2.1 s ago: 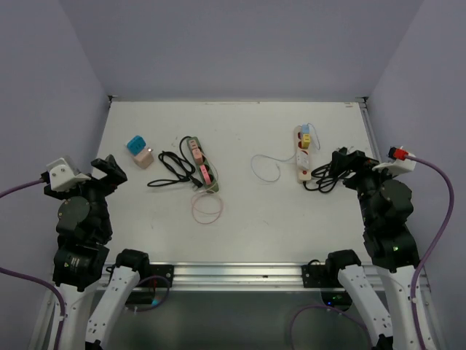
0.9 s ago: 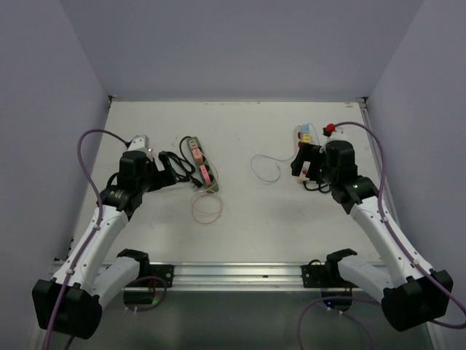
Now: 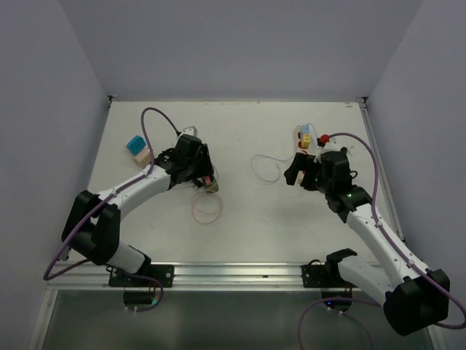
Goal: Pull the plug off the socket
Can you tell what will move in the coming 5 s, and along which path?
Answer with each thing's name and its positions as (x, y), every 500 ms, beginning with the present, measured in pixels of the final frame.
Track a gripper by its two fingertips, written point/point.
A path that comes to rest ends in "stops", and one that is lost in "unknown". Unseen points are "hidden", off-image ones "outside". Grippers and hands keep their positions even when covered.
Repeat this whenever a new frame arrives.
green power strip: (203, 165) (208, 167) (215, 172) (218, 182) (219, 183) (215, 183) (217, 183) (226, 184) (232, 182) (247, 173) (247, 178)
pink square plug: (205, 174) (208, 179) (212, 184) (211, 194) (210, 197) (206, 198) (208, 198) (216, 200) (214, 205) (206, 208) (207, 206)
salmon charger plug: hidden hidden (211, 162) (213, 172) (211, 174) (206, 175) (208, 176) (216, 178) (222, 176) (236, 168) (236, 174)
brownish pink charger plug: hidden hidden (211, 151) (213, 161) (210, 163) (205, 164) (206, 165) (213, 167) (219, 165) (233, 157) (232, 163)
black power cord: (175, 167) (175, 166) (175, 164) (175, 165) (176, 165) (175, 166) (176, 166) (177, 166) (183, 165) (198, 159) (198, 160)
thin pink coiled cable: (207, 206) (207, 209) (206, 213) (203, 221) (201, 224) stops
robot's left gripper: (197, 173)/(212, 169) (205, 176)/(209, 175) (210, 184)/(213, 184) (209, 195)/(212, 194) (207, 198)/(209, 196) (205, 198)/(207, 197) (206, 199)/(208, 197) (215, 201)/(217, 200) (215, 205)/(216, 203) (205, 209)/(206, 207) (198, 203)/(210, 193)
robot's right gripper: (285, 173)/(308, 175) (275, 178)/(296, 179) (249, 184)/(266, 187) (225, 189)/(240, 191) (217, 194)/(230, 198) (211, 196)/(221, 199) (216, 197)/(221, 199) (227, 197)/(234, 197) (229, 199)/(235, 199) (246, 185)/(252, 186) (249, 192)/(255, 191)

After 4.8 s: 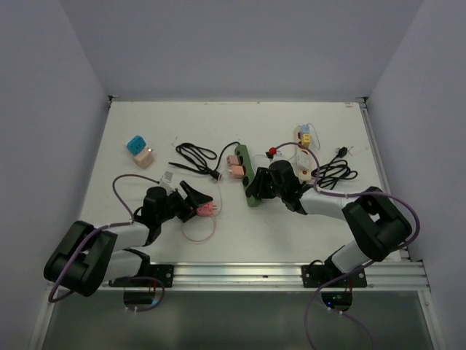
green power strip: (248, 176) (246, 184) (244, 186) (243, 187) (243, 189) (242, 190) (241, 189) (242, 181) (262, 179) (270, 177) (264, 175)
pink square plug: (205, 209) (209, 200) stops
salmon charger plug: (237, 171) (234, 180) (234, 182) (233, 184) (233, 186) (232, 187) (231, 185) (227, 176) (219, 174) (216, 183) (219, 199)
brownish pink charger plug: (233, 160) (230, 169) (229, 172) (228, 173) (228, 174) (228, 175) (228, 173) (227, 164) (247, 163) (254, 161) (247, 160)
black power cord: (198, 160) (197, 162) (194, 162) (193, 163) (193, 163) (192, 163) (192, 162) (195, 161) (206, 159) (212, 157) (213, 157)
robot's left gripper: (201, 208)/(211, 198) (195, 186)/(209, 175) (208, 186)/(223, 176) (221, 191)/(235, 182) (230, 185)/(234, 182) (230, 188)/(233, 185) (229, 188)/(234, 185) (224, 175)/(229, 173) (217, 177)/(222, 175) (212, 180)/(217, 178) (216, 201)/(221, 198)
robot's right gripper: (248, 189)/(255, 189) (248, 197)/(255, 197) (247, 201)/(254, 200) (246, 201)/(253, 200) (246, 201)/(252, 201) (240, 201)/(248, 200) (237, 198)/(243, 198) (236, 186)/(242, 185) (235, 184)/(241, 183) (265, 183)/(272, 183) (259, 181)/(265, 181)

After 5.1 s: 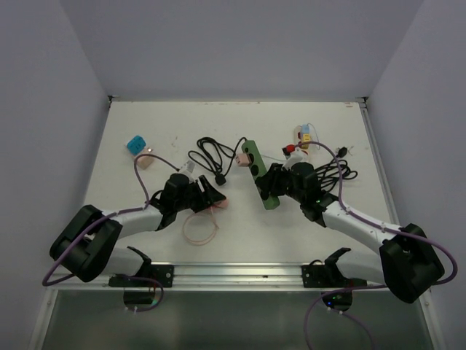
green power strip: (261, 175) (254, 178) (249, 183) (243, 187) (241, 190) (242, 194) (241, 196) (238, 198) (240, 199) (271, 192) (255, 178)
brownish pink charger plug: (243, 160) (234, 164) (230, 170) (224, 176) (221, 179) (224, 184) (224, 186) (219, 188) (216, 193) (207, 200) (211, 209)
robot's left gripper: (214, 202)/(224, 197) (210, 191)/(226, 185) (211, 177)/(228, 170) (218, 176)/(228, 170) (221, 176)/(226, 173) (224, 180)/(229, 177) (223, 180)/(228, 178) (219, 182)/(224, 180) (215, 186)/(219, 184) (205, 194)/(210, 192) (206, 206)/(211, 204)
robot's right gripper: (256, 181)/(262, 181) (250, 185)/(256, 184) (246, 190)/(252, 188) (240, 195)/(246, 192) (235, 198)/(243, 194) (228, 192)/(237, 189) (230, 194)/(236, 191) (228, 193)/(234, 191) (226, 196)/(232, 193) (264, 188)/(271, 188) (248, 175)/(255, 173)

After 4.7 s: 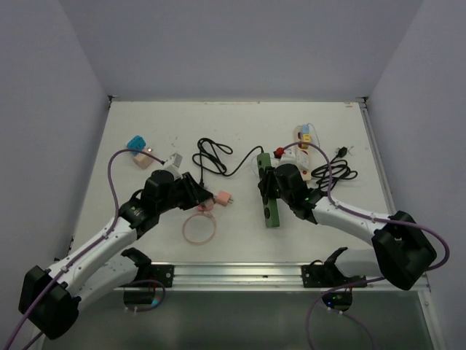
green power strip: (268, 190) (244, 167) (228, 153) (223, 141) (219, 131) (227, 131) (232, 131) stops
brownish pink charger plug: (208, 202) (213, 215) (234, 214) stops
black power cord: (216, 157) (213, 155) (208, 151) (204, 146) (200, 141) stops
robot's left gripper: (206, 196)/(211, 194) (202, 207)/(216, 203) (187, 183)/(208, 180) (173, 185)/(196, 181) (171, 188)/(194, 183) (170, 187)/(193, 182) (143, 161)/(167, 151) (130, 165)/(149, 149) (135, 167)/(153, 152) (135, 166)/(151, 152) (138, 161)/(148, 152)
robot's right gripper: (259, 184)/(267, 184) (235, 163)/(242, 161) (217, 149)/(224, 146) (208, 132)/(214, 130) (203, 133)/(220, 128) (224, 121)/(245, 113) (248, 167)/(268, 158) (249, 182)/(268, 173) stops

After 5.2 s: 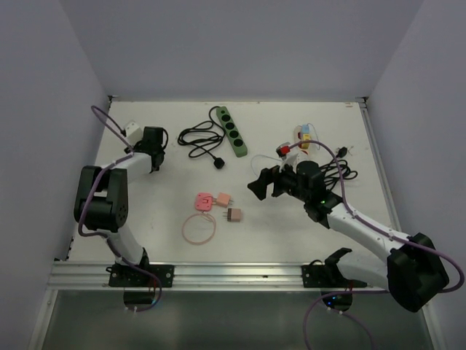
blue square plug: hidden hidden (198, 161) (212, 165) (221, 169) (225, 169) (228, 166) (231, 162) (236, 154) (240, 147) (240, 149)
beige cube socket: hidden (180, 168) (198, 177) (211, 182) (218, 186) (221, 186) (226, 182) (229, 179) (235, 171) (238, 165) (239, 167)
robot's left gripper: (141, 162)/(153, 153) (172, 165)/(186, 161) (188, 175)/(202, 176) (205, 177)/(217, 181) (212, 180)/(225, 186) (214, 179)/(227, 185) (217, 177)/(230, 183) (221, 173)/(233, 179) (224, 166)/(237, 172) (228, 157)/(241, 163) (227, 161)/(240, 166)
robot's right gripper: (248, 185)/(266, 175) (248, 184)/(265, 174) (235, 181)/(251, 173) (219, 166)/(235, 161) (223, 170)/(226, 168) (225, 168)/(228, 167) (228, 165)/(231, 164) (232, 161)/(235, 159) (237, 153)/(240, 151) (240, 141)/(243, 140) (241, 146)/(244, 145)

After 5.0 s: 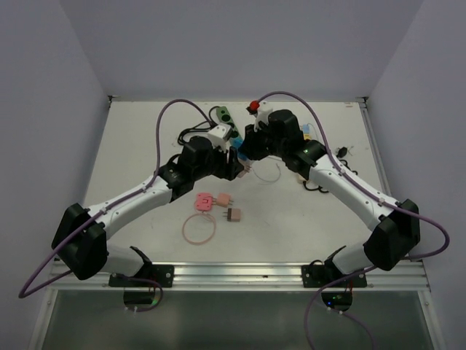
blue square plug: (240, 149) (247, 112) (252, 147) (249, 193) (248, 201) stops
beige cube socket: (239, 167) (218, 187) (209, 175) (203, 181) (202, 187) (202, 186) (202, 186) (202, 186) (203, 181) (211, 169) (209, 174)
robot's left gripper: (228, 161)/(241, 167) (208, 185)/(222, 189) (195, 173)/(209, 176) (192, 182)/(205, 183) (192, 187)/(205, 188) (189, 182)/(211, 183) (191, 175)/(214, 177) (192, 178)/(211, 181) (195, 178)/(210, 180) (203, 157)/(218, 163) (204, 162)/(218, 172)
robot's right gripper: (241, 147)/(245, 146) (248, 112)/(252, 110) (252, 152)/(255, 151) (249, 192)/(252, 192) (244, 199)/(254, 200) (242, 199)/(255, 201) (242, 200)/(258, 201) (243, 201)/(260, 201) (243, 197)/(260, 196) (236, 162)/(252, 162) (220, 146)/(236, 149)

